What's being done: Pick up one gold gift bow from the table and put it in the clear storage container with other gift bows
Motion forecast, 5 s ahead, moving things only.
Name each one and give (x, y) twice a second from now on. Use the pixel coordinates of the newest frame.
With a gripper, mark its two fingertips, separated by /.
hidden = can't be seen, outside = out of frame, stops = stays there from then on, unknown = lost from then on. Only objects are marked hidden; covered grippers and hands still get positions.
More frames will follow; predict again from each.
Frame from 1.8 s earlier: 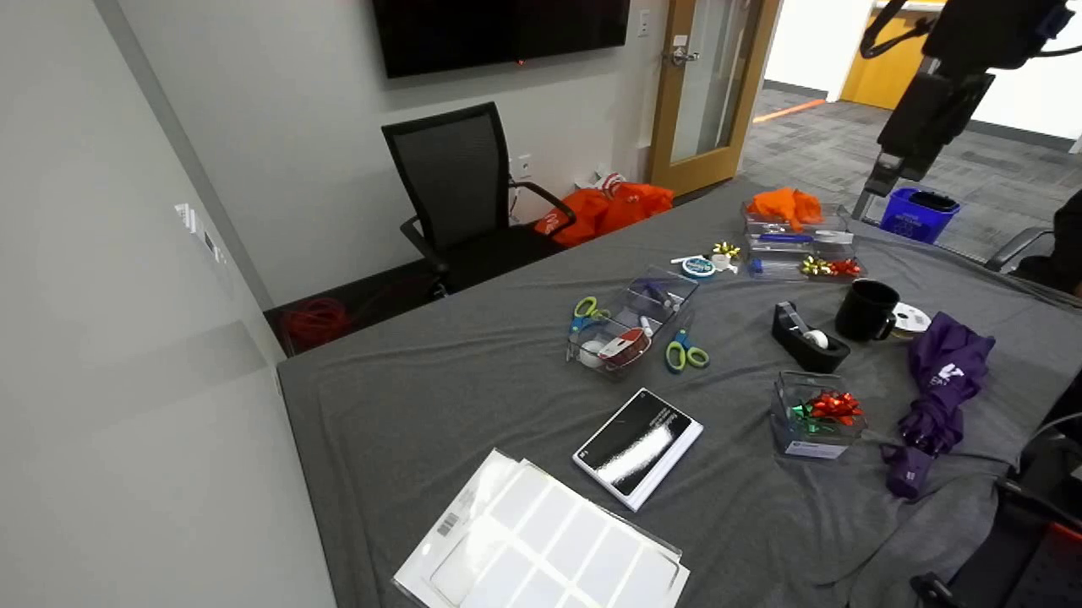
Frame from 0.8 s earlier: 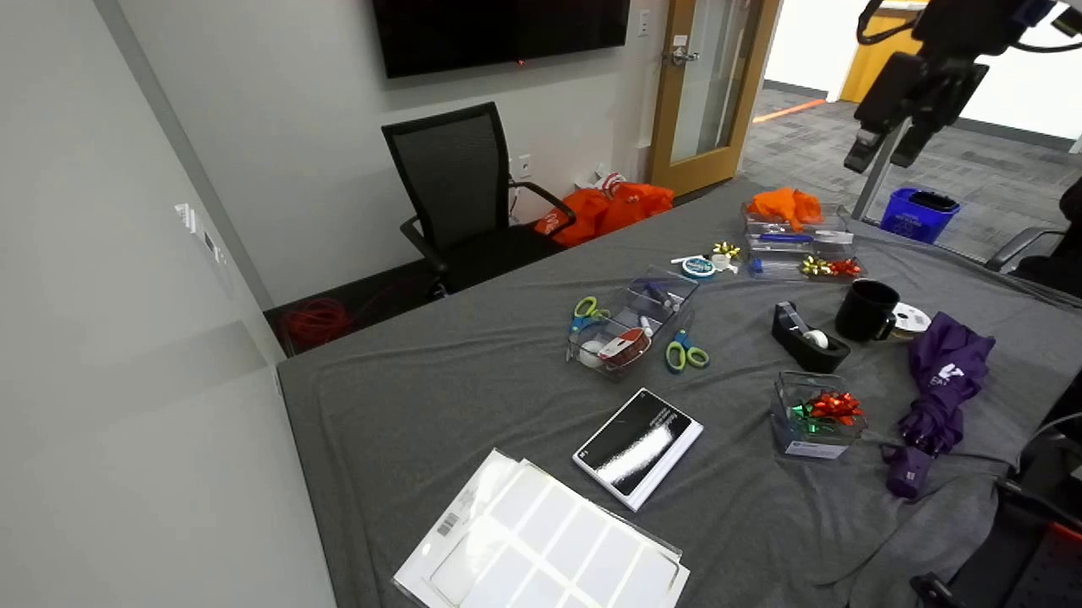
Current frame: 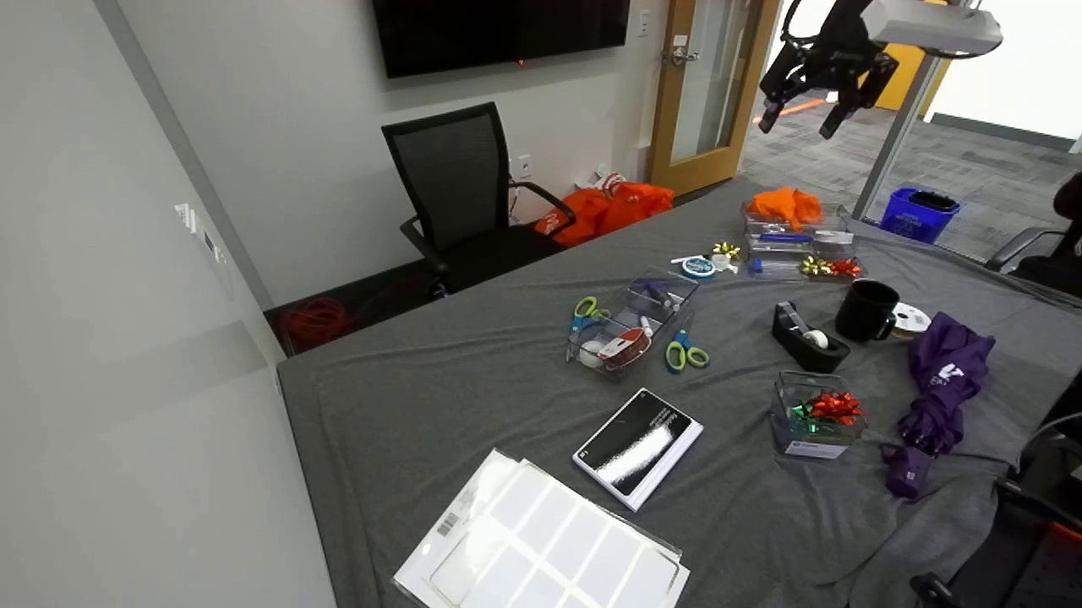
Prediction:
gripper: (823, 130)/(768, 126) (824, 128)/(769, 123) (856, 134)/(802, 128) (870, 148)/(818, 145) (861, 143)/(814, 146) (860, 141)/(813, 144) (858, 163)/(815, 163) (856, 208)/(815, 207) (847, 227)/(807, 227) (844, 227)/(805, 227) (844, 240)/(804, 240)

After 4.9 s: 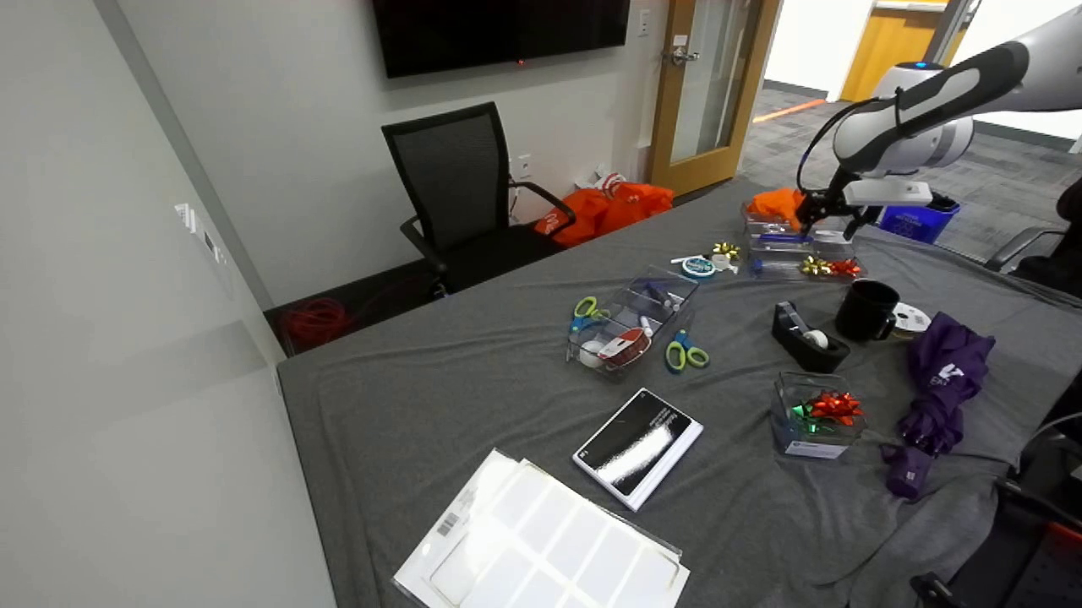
gold gift bow: (817, 267) (817, 267) (817, 267) (817, 267) (817, 267) (812, 263) (807, 256) (804, 234) (807, 234) (802, 242) (801, 253)
gripper: (845, 236)/(805, 237) (838, 246)/(799, 246) (840, 251)/(801, 252) (842, 259)/(803, 260) (832, 266)/(800, 266) (820, 266)/(808, 267) (810, 254)/(810, 254) (810, 232)/(809, 232) (814, 233)/(814, 233) (809, 238)/(809, 238) (803, 251)/(803, 251)

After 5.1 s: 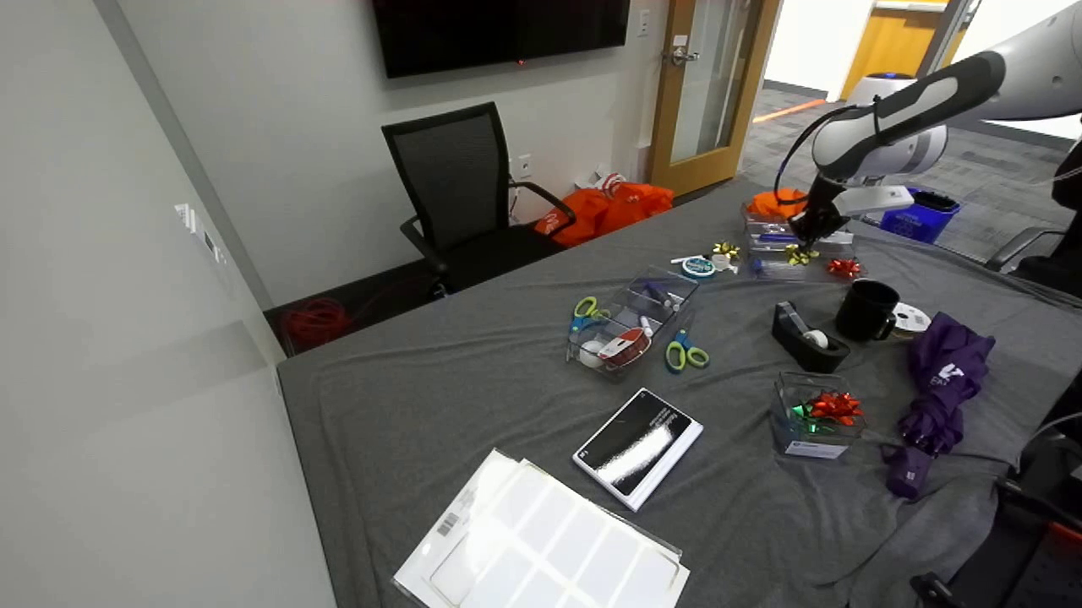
gold gift bow: (801, 255) (812, 276) (840, 311) (840, 323) (840, 335) (838, 352) (836, 377) (833, 391) (820, 393) (813, 391) (811, 390)
gripper: (803, 252)/(803, 252) (815, 273)/(815, 273) (844, 306)/(843, 306) (847, 307)/(846, 307) (843, 327)/(843, 327) (845, 348)/(844, 348) (839, 369)/(839, 370) (837, 388)/(836, 388) (824, 380)/(820, 381) (832, 372)/(812, 375) (840, 329)/(819, 337)

